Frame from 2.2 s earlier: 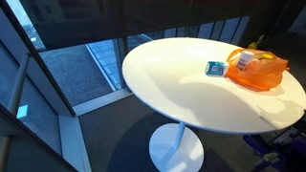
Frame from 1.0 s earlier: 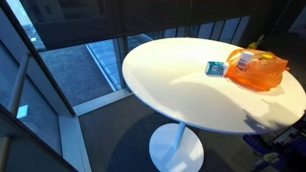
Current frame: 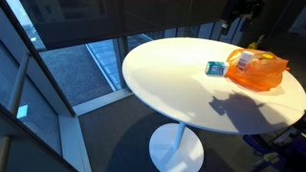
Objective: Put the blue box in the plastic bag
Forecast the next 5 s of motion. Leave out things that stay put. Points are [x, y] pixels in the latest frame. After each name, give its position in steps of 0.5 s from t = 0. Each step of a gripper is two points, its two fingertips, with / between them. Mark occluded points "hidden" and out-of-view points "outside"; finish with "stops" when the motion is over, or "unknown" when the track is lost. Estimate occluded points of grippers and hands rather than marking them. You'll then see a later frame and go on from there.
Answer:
gripper: [242, 32]/[225, 35] [234, 41]/[215, 43] [232, 42]/[214, 44] [234, 49]/[216, 52] [229, 60]/[213, 64] [223, 60]/[211, 65] [222, 58]/[211, 64] [223, 59]/[211, 64] [224, 59]/[210, 63] [222, 61]/[208, 66] [218, 61]/[204, 65]

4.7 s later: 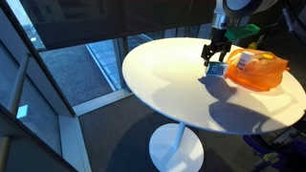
blue and white box: [217, 69] [215, 69] [218, 74] [216, 73] [215, 72] [213, 61] [218, 47] [233, 39] [248, 42] [256, 50] [262, 57]
gripper: [220, 61]/[206, 66] [218, 61]/[204, 65] [216, 65]/[206, 68] [216, 65]/[206, 68] [213, 64]/[203, 66] [211, 54]/[201, 57] [215, 39]/[205, 41] [231, 31]/[220, 32] [248, 35]/[238, 36] [254, 43]/[244, 45] [260, 49]/[251, 52]

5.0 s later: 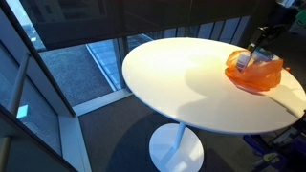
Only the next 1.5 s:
blue and white box: [262, 57] [260, 64] stops
gripper: [260, 49]/[251, 52] [265, 47]/[253, 50] [271, 42]/[259, 45] [277, 21]/[263, 23]

